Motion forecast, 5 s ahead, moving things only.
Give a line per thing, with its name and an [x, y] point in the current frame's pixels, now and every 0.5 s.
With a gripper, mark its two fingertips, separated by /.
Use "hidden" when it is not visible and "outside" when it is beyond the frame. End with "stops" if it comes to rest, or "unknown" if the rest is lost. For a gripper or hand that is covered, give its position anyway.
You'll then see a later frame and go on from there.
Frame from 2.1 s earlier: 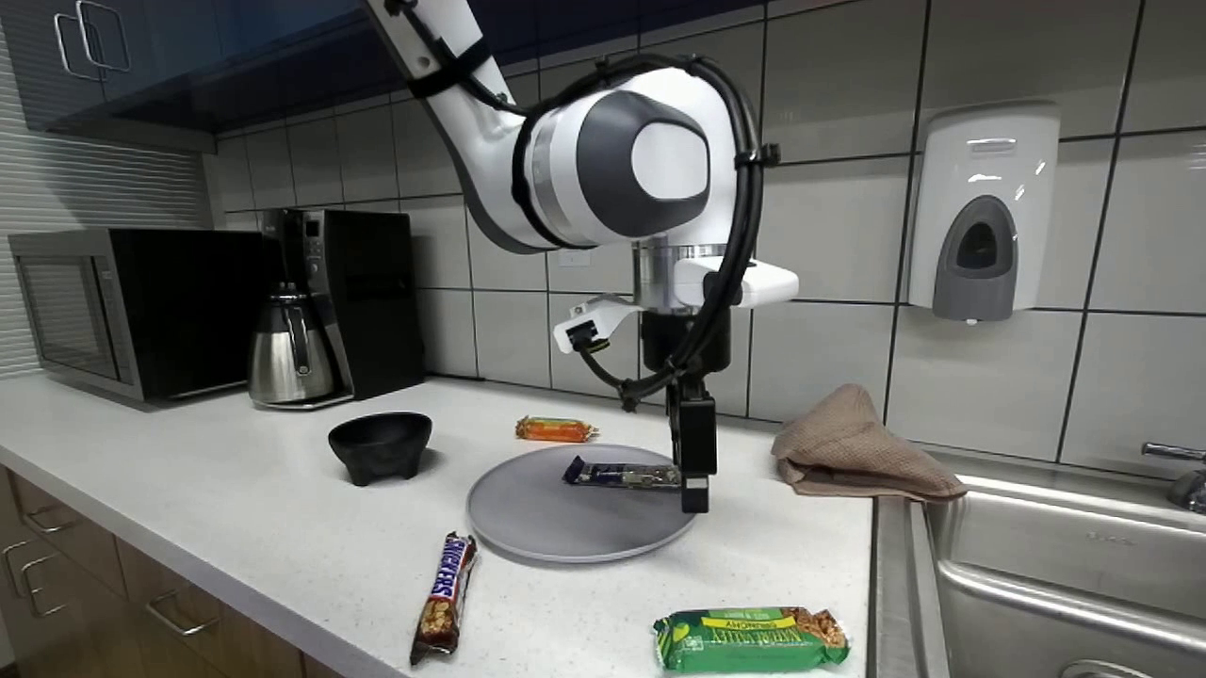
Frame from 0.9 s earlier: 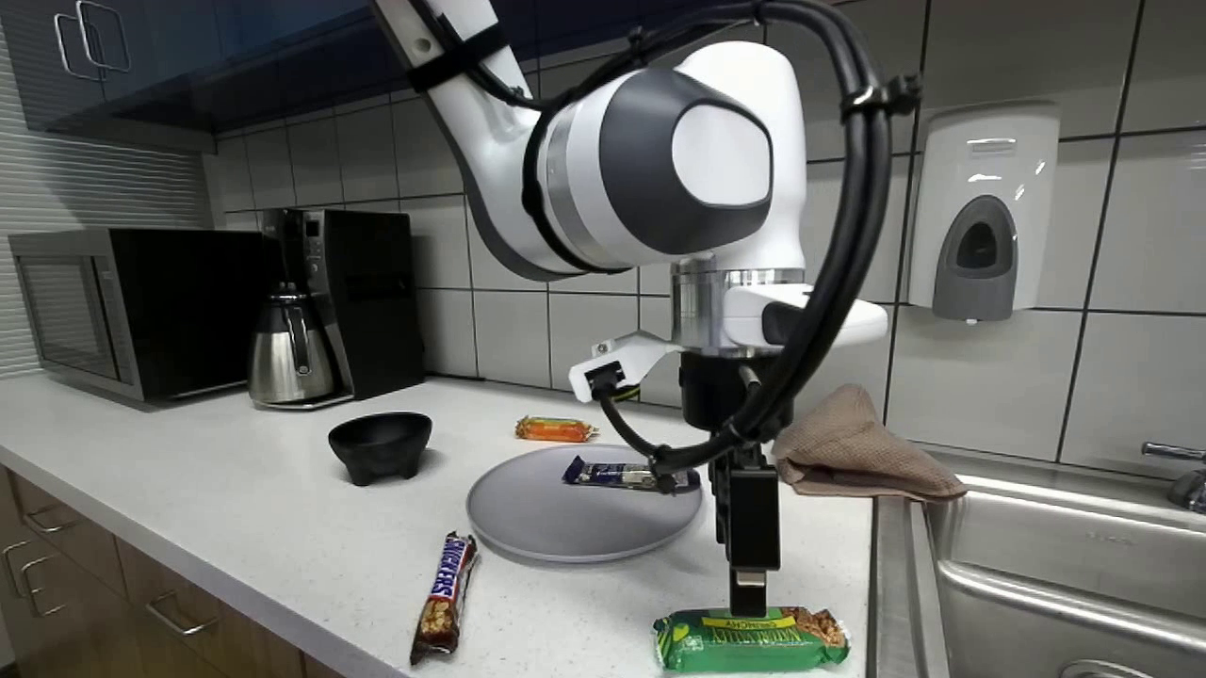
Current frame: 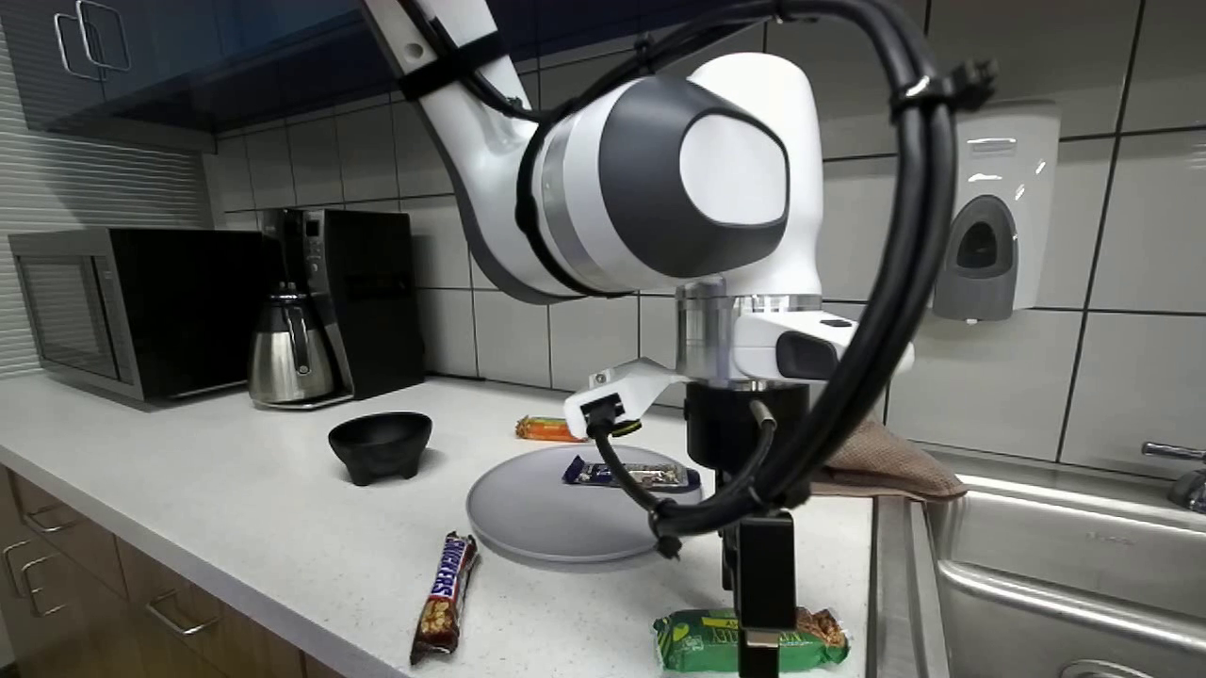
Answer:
green granola bar: [750, 640] [750, 640] [750, 640] [750, 640] [750, 640] [750, 634] [750, 615] [750, 597] [743, 573] [725, 541] [704, 510]
gripper: [761, 676]/[733, 595] [757, 673]/[730, 592] [748, 666]/[723, 587] outside/[720, 597] [749, 669]/[725, 590] [742, 672]/[728, 610] [742, 658]/[735, 623] [746, 636]/[738, 602] [740, 595]/[731, 565] [726, 559]/[717, 533] [700, 528]/[692, 505]

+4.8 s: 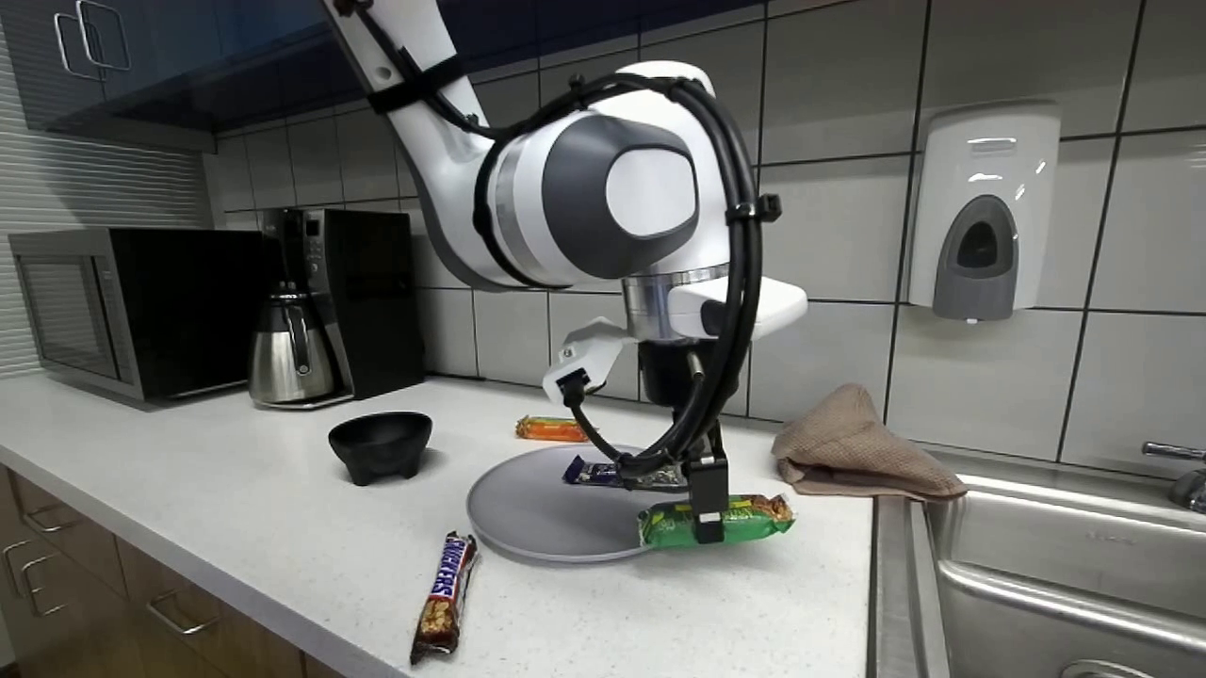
green granola bar: [714, 522] [690, 493] [671, 482] [661, 491] [652, 499] stops
gripper: [711, 542]/[702, 518] [686, 510]/[680, 489] [666, 498]/[663, 479] [652, 498]/[651, 480] [649, 503]/[646, 480] [651, 499]/[647, 462] stops

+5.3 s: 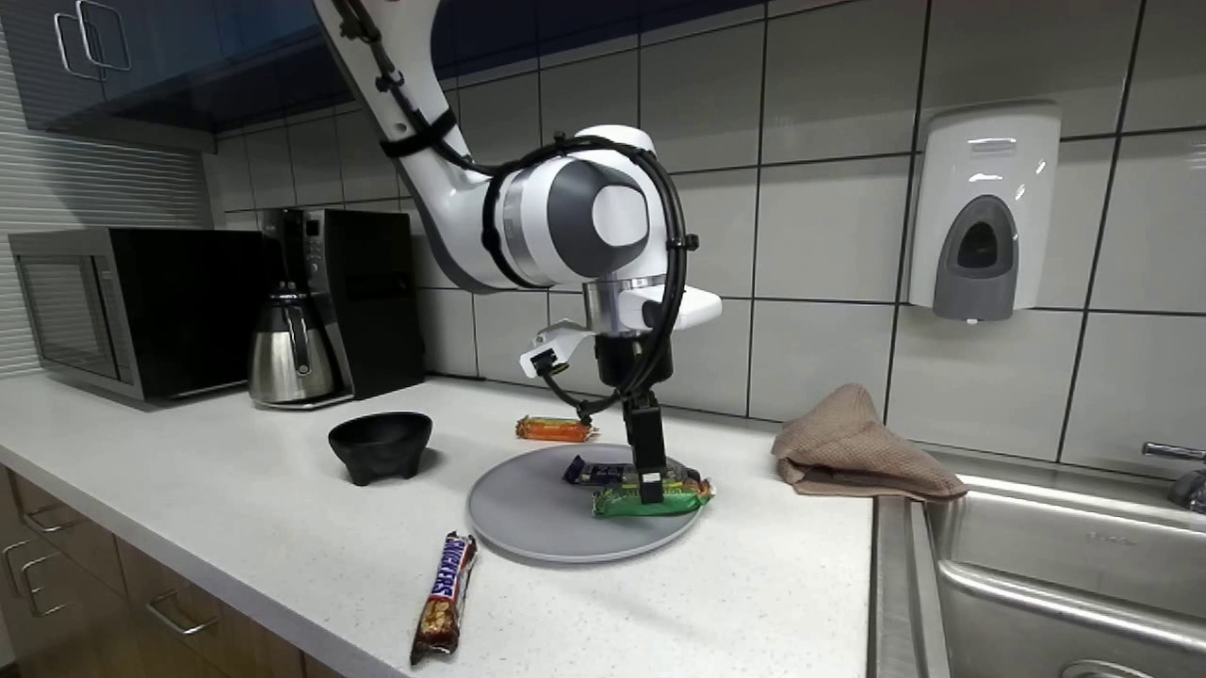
gripper: [654, 502]/[640, 466] [643, 492]/[635, 452] [608, 476]/[607, 436] [594, 453]/[595, 416] [574, 433]/[576, 399] [568, 427]/[572, 395] [558, 422]/[564, 393] [554, 426]/[562, 399] [549, 421]/[557, 396] [549, 428]/[559, 405] [551, 433]/[561, 411]

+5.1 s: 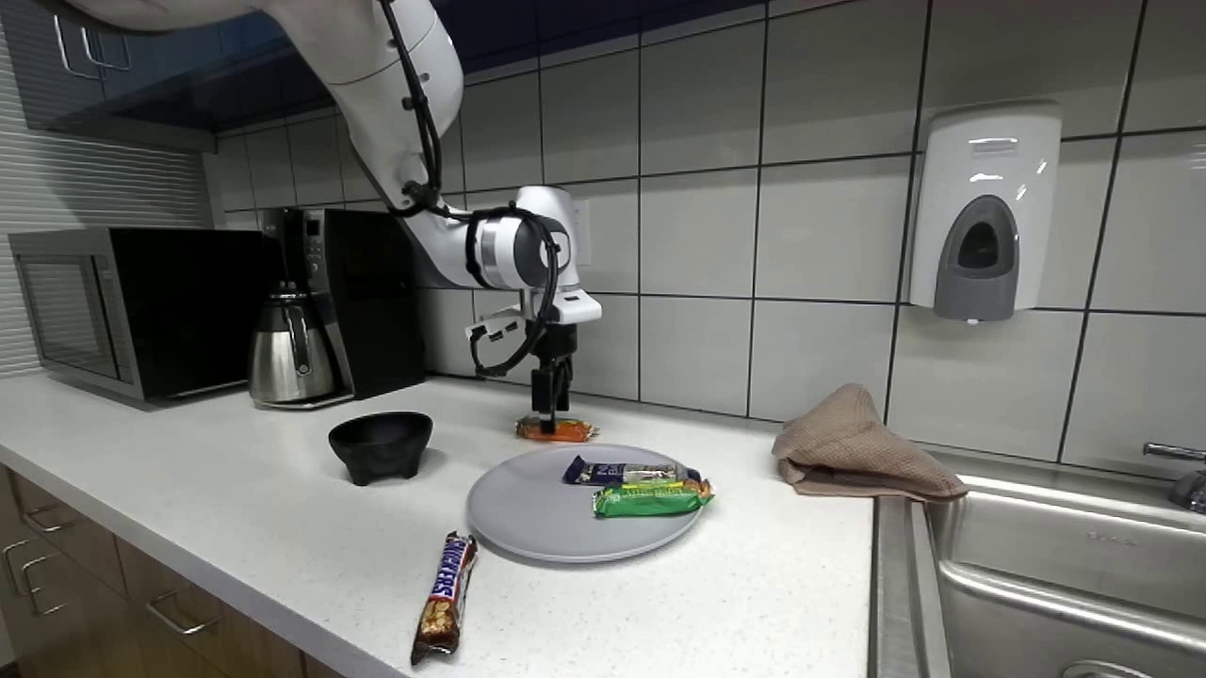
orange snack bar: [556, 429] [557, 429] [558, 426] [557, 420] [553, 408] [555, 405] [561, 411] [576, 423] [590, 430] [594, 434] [596, 445]
gripper: [551, 434]/[561, 412] [551, 439]/[561, 421] [555, 438]/[560, 428] [554, 433]/[559, 423] [550, 419]/[555, 410] [553, 417]/[559, 408] [560, 424]/[566, 415] [574, 437]/[581, 427] [588, 443]/[596, 433] [590, 446]/[599, 436] [591, 455]/[601, 445]

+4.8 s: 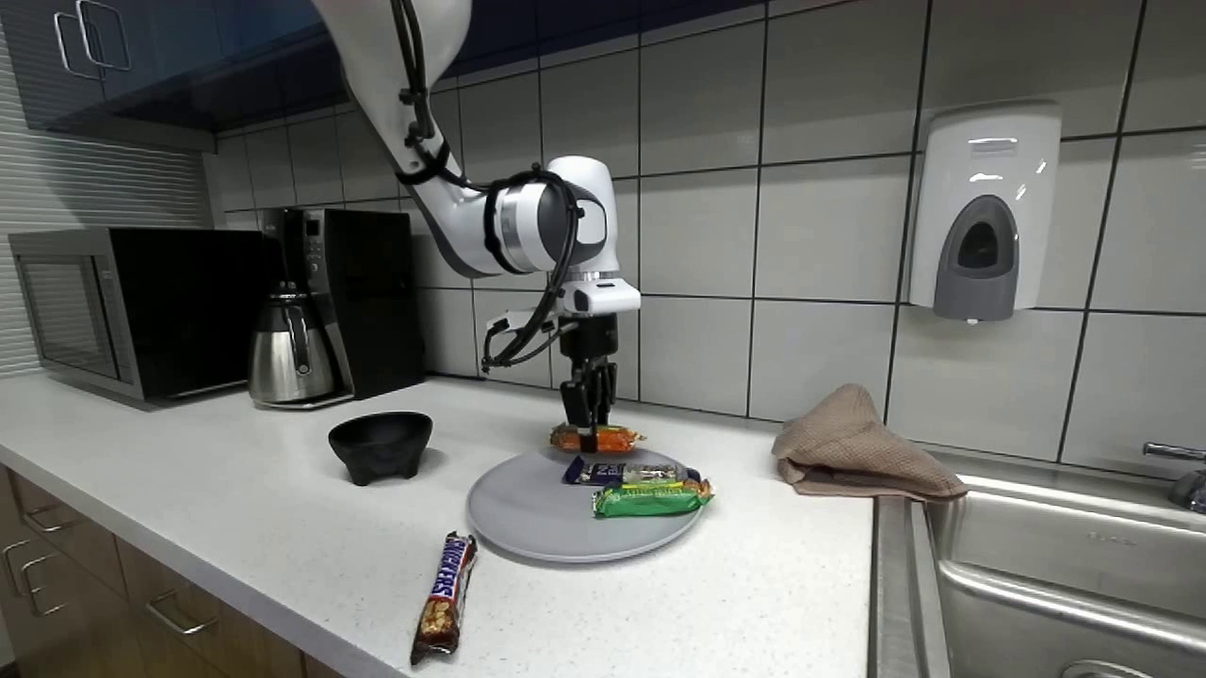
gripper: [591, 453]/[599, 443] [589, 456]/[603, 440] [585, 453]/[606, 432] [578, 461]/[599, 438] [569, 456]/[592, 430] [559, 457]/[583, 430] [559, 464]/[583, 435] [551, 474]/[570, 443] [565, 482]/[565, 449] [546, 486]/[529, 455] [536, 496]/[499, 466]

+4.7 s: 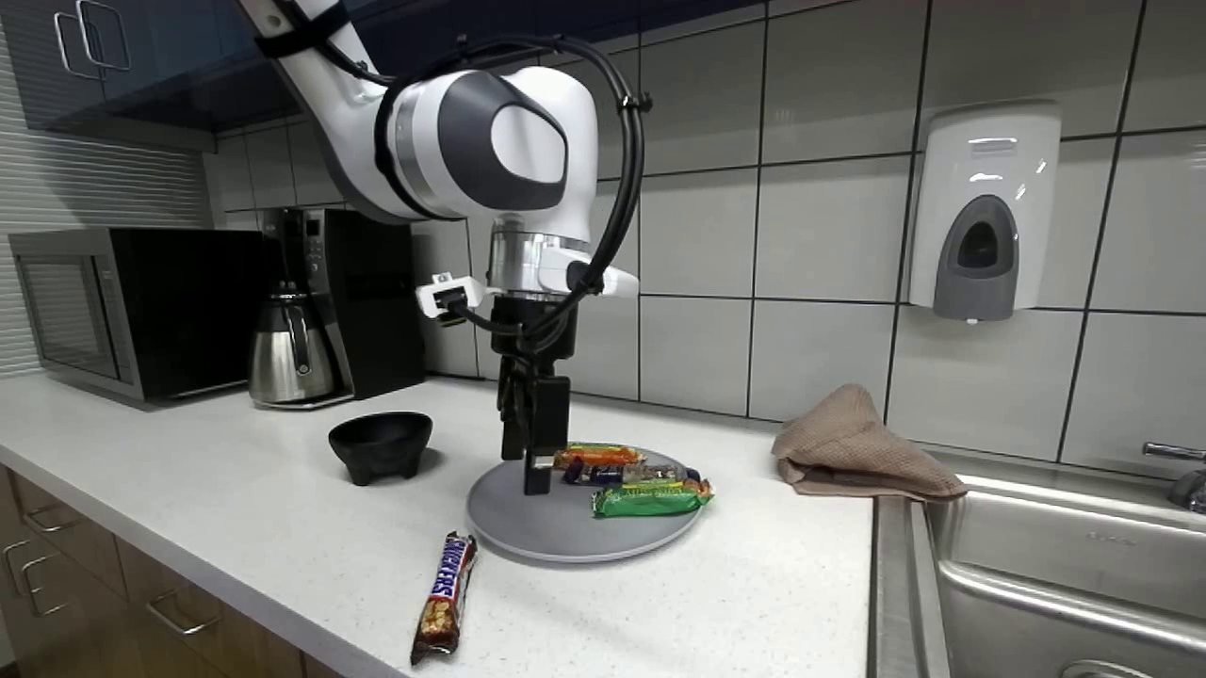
gripper: [538, 492]/[510, 461] [533, 501]/[487, 471] [519, 511]/[457, 485] [497, 526]/[425, 501] [503, 531]/[418, 512] [511, 536]/[416, 526] [502, 552]/[404, 544] [495, 562]/[392, 557] [496, 564]/[391, 562] [493, 569]/[388, 567] [490, 578]/[384, 576]

